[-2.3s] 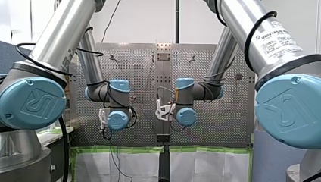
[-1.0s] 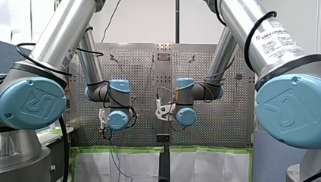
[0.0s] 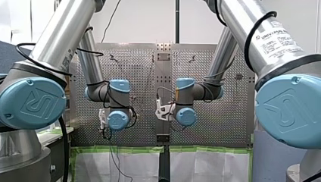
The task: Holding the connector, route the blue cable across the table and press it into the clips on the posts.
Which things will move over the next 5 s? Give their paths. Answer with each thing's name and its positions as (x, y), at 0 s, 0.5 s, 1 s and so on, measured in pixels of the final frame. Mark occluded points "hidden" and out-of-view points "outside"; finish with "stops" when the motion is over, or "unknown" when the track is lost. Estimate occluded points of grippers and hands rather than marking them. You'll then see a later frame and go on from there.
blue cable with connector: (120, 143) (120, 143) (120, 143) (118, 142) (118, 143) (116, 136) (111, 126) (106, 117) (101, 112) (102, 109) (103, 108)
robot's left gripper: (131, 110) (131, 110) (131, 110) (121, 109) (122, 109) (123, 99) (114, 89) (112, 82) (107, 75) (108, 79) (112, 76)
robot's right gripper: (171, 108) (172, 108) (172, 108) (172, 117) (177, 129) (161, 116) (151, 94) (146, 69) (143, 59) (141, 50) (139, 39)

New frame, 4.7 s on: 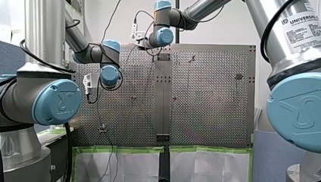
blue cable with connector: (104, 109) (102, 107) (101, 105) (102, 105) (99, 104) (96, 105) (98, 110) stops
robot's left gripper: (111, 82) (113, 70) (115, 64) (112, 62) (104, 57) (102, 57) (102, 58) (101, 58) (102, 60) (101, 62) (99, 64)
robot's right gripper: (140, 46) (139, 36) (138, 37) (135, 44) (135, 48) (134, 50) (133, 58) (132, 57) (137, 57) stops

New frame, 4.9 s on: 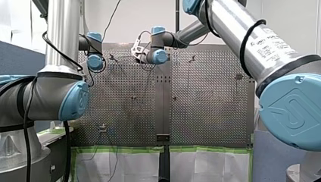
blue cable with connector: (99, 110) (101, 108) (102, 107) (102, 108) (102, 108) (102, 108) (102, 108) (102, 108) (102, 108) (102, 111) (104, 114)
robot's left gripper: (99, 64) (101, 65) (103, 59) (110, 60) (115, 54) (117, 55) (119, 57) (120, 58) (119, 59) (118, 66) (120, 74)
robot's right gripper: (137, 59) (138, 61) (139, 62) (140, 63) (141, 63) (141, 63) (141, 64) (140, 64) (140, 64) (141, 69) (144, 80)

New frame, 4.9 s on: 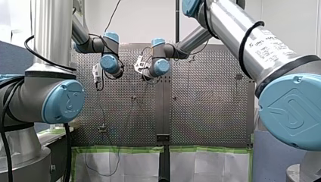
blue cable with connector: (104, 114) (106, 115) (107, 115) (107, 113) (108, 110) (107, 108) (107, 107) (108, 107) stops
robot's left gripper: (120, 72) (121, 85) (121, 95) (124, 98) (125, 100) (124, 95) (122, 94) (123, 98) (124, 99) (127, 94) (134, 91)
robot's right gripper: (143, 77) (147, 86) (148, 94) (150, 100) (154, 100) (157, 98) (158, 96) (158, 96) (159, 97) (160, 100) (161, 100)

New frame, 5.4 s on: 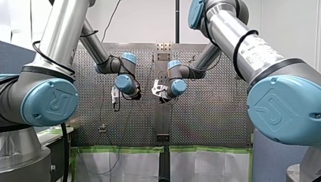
blue cable with connector: (109, 109) (110, 109) (110, 109) (110, 109) (110, 108) (111, 106) (111, 101) (112, 95) (113, 90) stops
robot's left gripper: (139, 94) (143, 97) (144, 99) (145, 103) (144, 102) (145, 98) (144, 87) (143, 74) (142, 58) (144, 49) (146, 56)
robot's right gripper: (161, 100) (162, 100) (163, 100) (163, 100) (163, 100) (163, 96) (164, 81) (166, 69) (169, 53) (168, 49) (169, 56)

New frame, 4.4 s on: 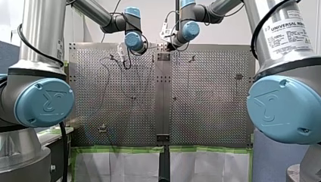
robot's left gripper: (143, 48) (146, 56) (147, 60) (145, 58) (144, 59) (144, 62) (144, 61) (149, 52) (158, 50) (161, 54) (161, 52)
robot's right gripper: (169, 47) (168, 55) (170, 57) (174, 59) (178, 60) (178, 60) (177, 60) (177, 59) (178, 55) stops

